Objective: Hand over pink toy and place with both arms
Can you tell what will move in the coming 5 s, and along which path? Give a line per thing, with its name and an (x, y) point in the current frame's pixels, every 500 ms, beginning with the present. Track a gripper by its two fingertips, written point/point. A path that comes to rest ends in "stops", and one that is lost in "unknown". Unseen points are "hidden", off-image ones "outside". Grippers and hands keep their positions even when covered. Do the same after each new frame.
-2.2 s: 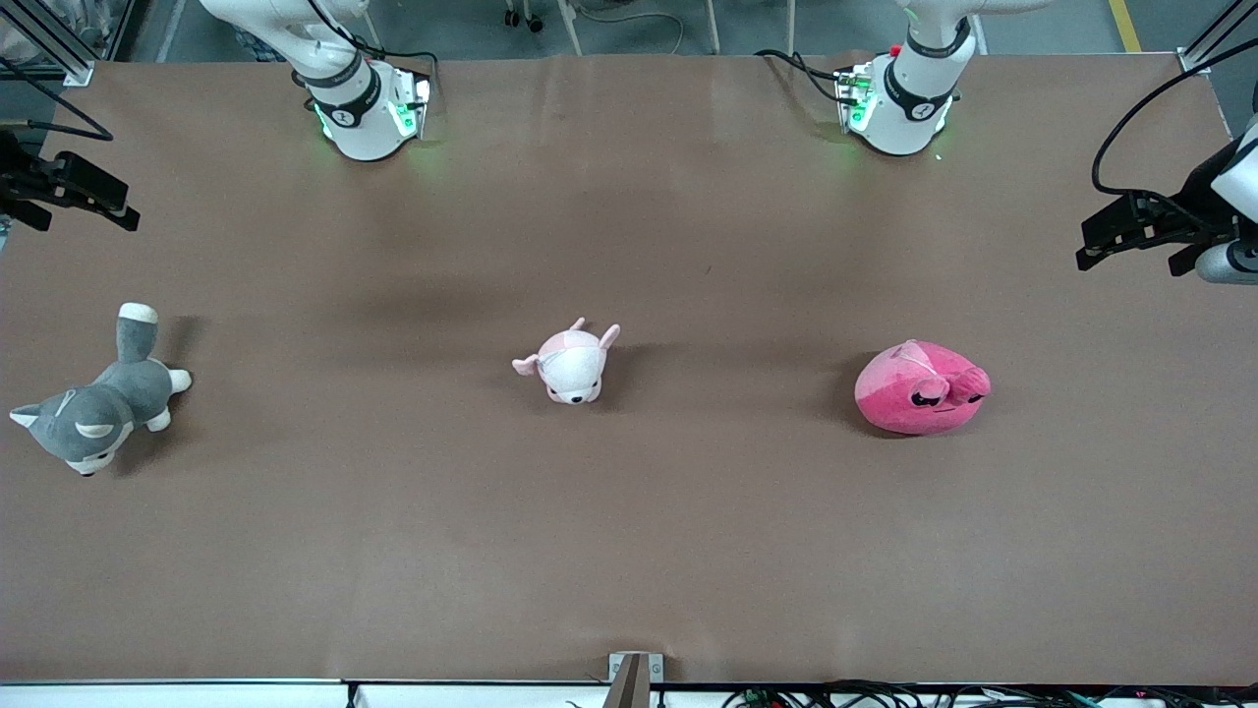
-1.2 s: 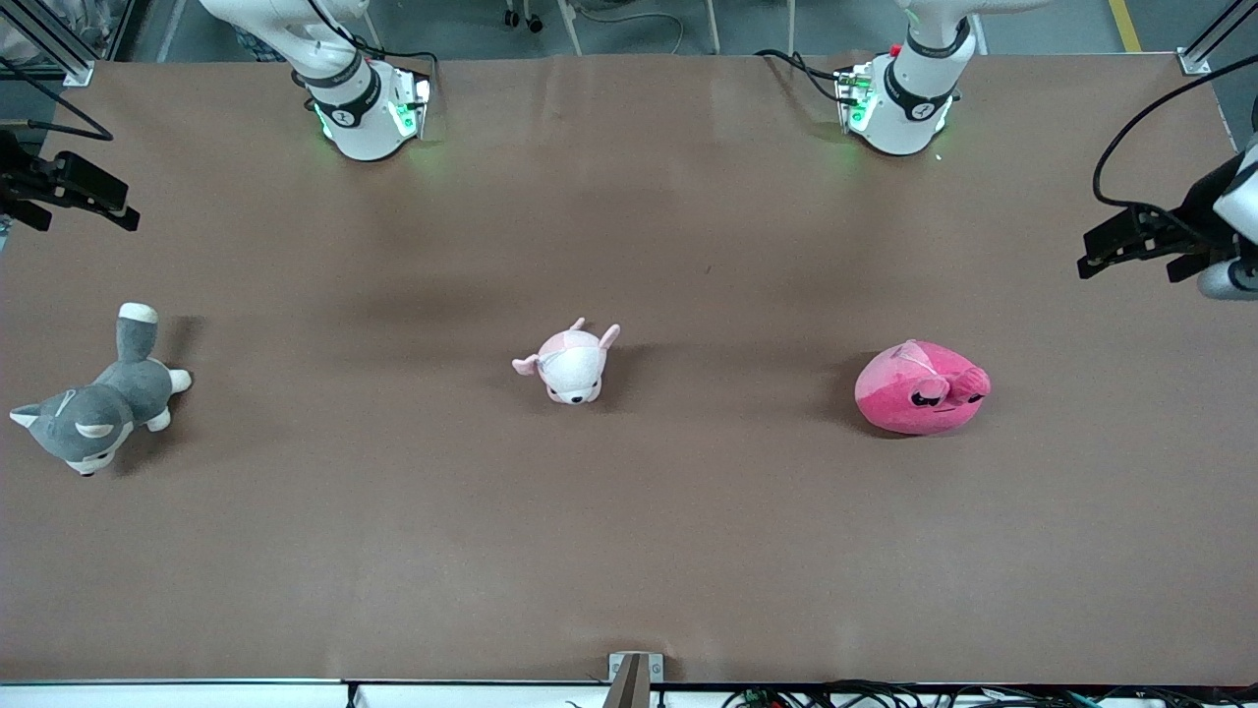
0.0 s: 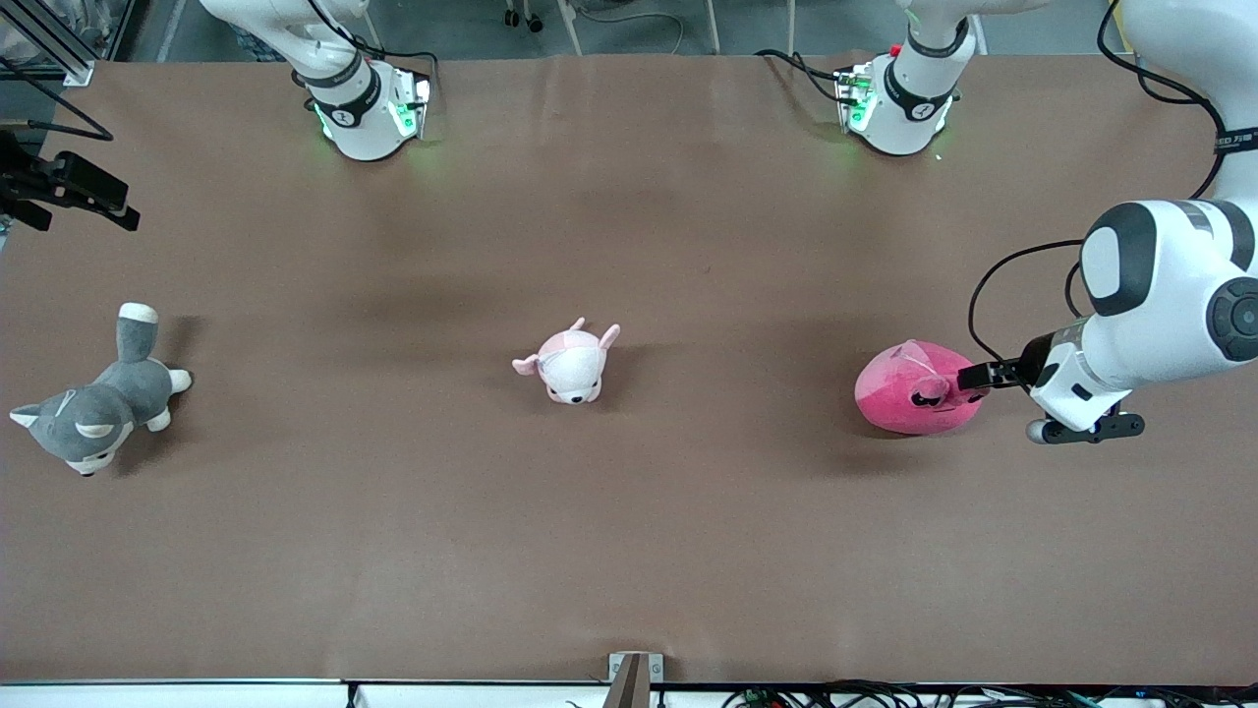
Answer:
bright pink round plush toy: (922, 387) (921, 387) (920, 387) (920, 363) (845, 325) (716, 268) (658, 236) (640, 226) (637, 224) (638, 224) (625, 233)
robot's left gripper: (964, 384)/(1021, 378) (961, 388)/(1005, 383) (969, 391)/(976, 390) (974, 373)/(980, 372) (905, 317)/(912, 316) (744, 229)/(751, 228) (655, 190)/(662, 189) stops
robot's right gripper: (51, 223)/(133, 223) (49, 222)/(131, 222) (34, 225)/(116, 228) (73, 284)/(148, 287) (118, 295)/(184, 315) (298, 240)/(348, 283) (399, 178)/(437, 234) (487, 147)/(516, 207) (552, 151)/(573, 211) (590, 174)/(608, 223) (604, 195)/(607, 204)

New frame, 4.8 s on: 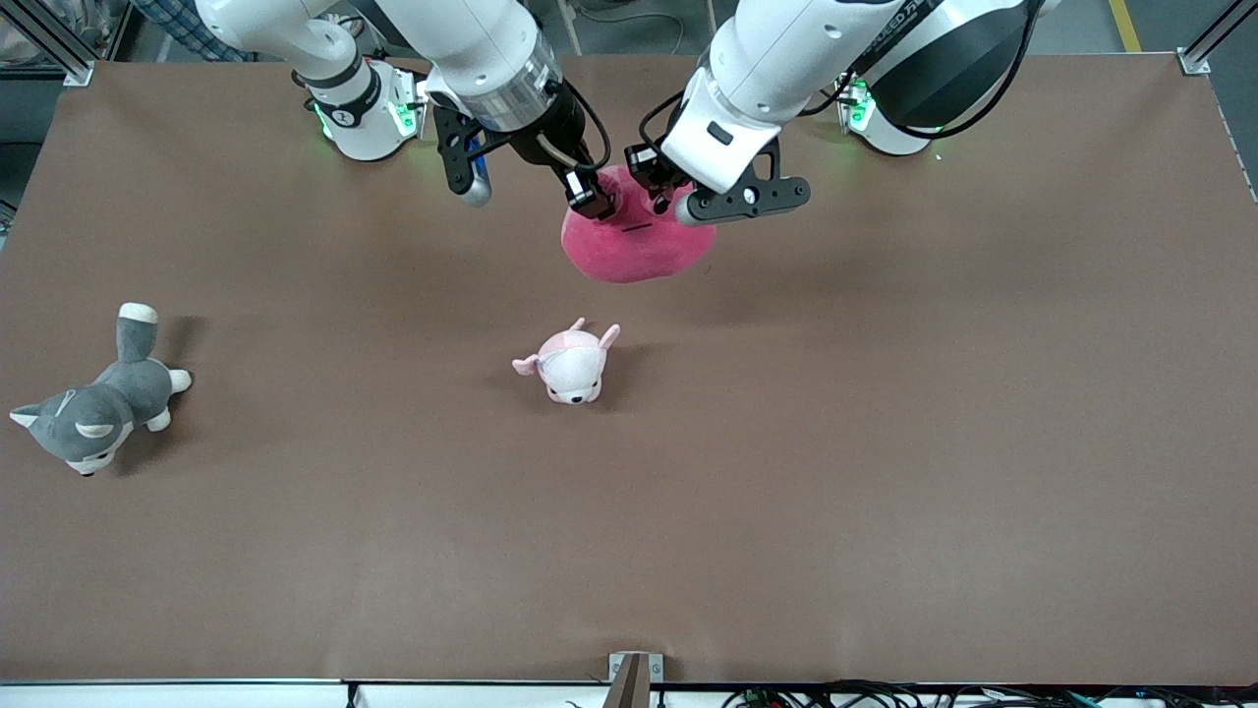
bright pink round plush toy: (639, 224) (608, 243) (543, 274) (414, 328) (372, 337) (345, 345) (341, 352) stops
robot's left gripper: (653, 190)/(660, 189) (648, 191)/(663, 189) (647, 199)/(714, 190) (798, 183)/(879, 178) (1041, 197)/(1126, 198) (1089, 212)/(1173, 212) (1090, 208)/(1177, 208) (1091, 207)/(1180, 205) (1103, 213)/(1191, 211) (1120, 224)/(1206, 222) (1120, 222)/(1206, 221)
robot's right gripper: (599, 187)/(609, 213) (602, 199)/(604, 205) (529, 234)/(531, 241) (377, 311)/(380, 317) (317, 328)/(320, 333) (300, 323)/(308, 336) (251, 328)/(286, 361) (138, 345)/(203, 350) (76, 332)/(153, 331) (80, 305)/(157, 304) (82, 292)/(160, 288)

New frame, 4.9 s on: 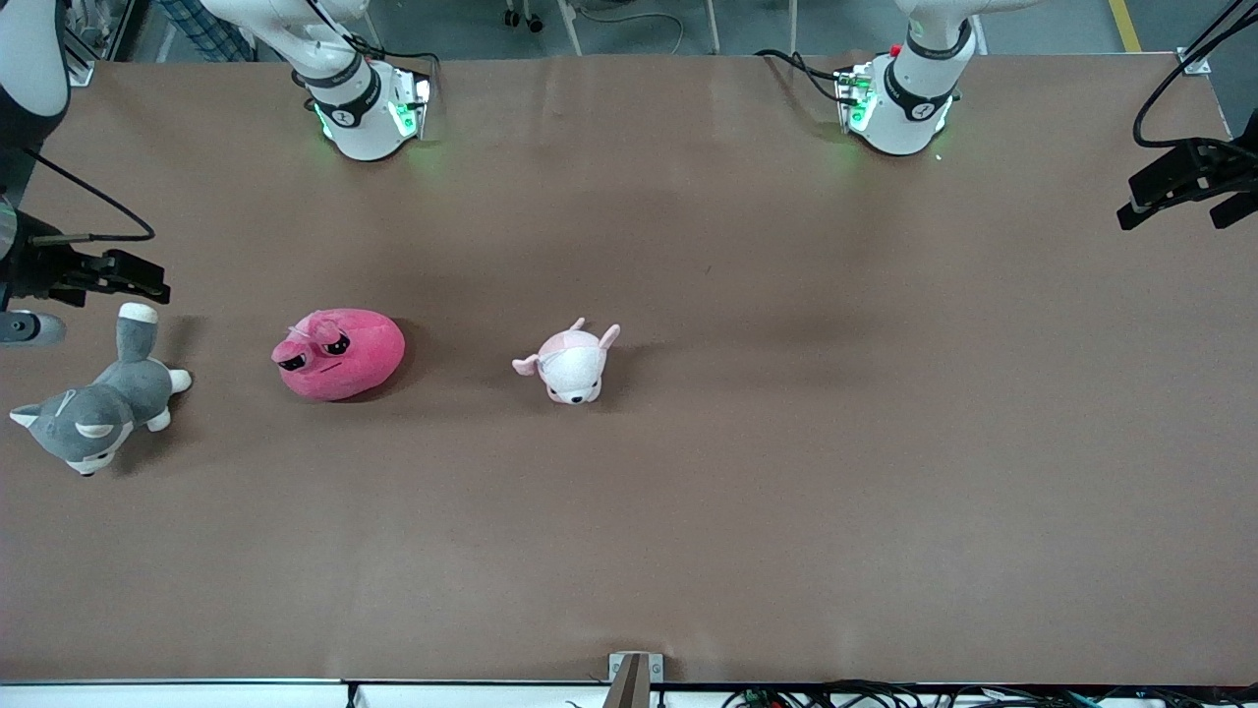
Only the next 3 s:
robot's right gripper: (85, 298)/(163, 295) (73, 246)/(153, 243) (56, 215)/(139, 213) stops

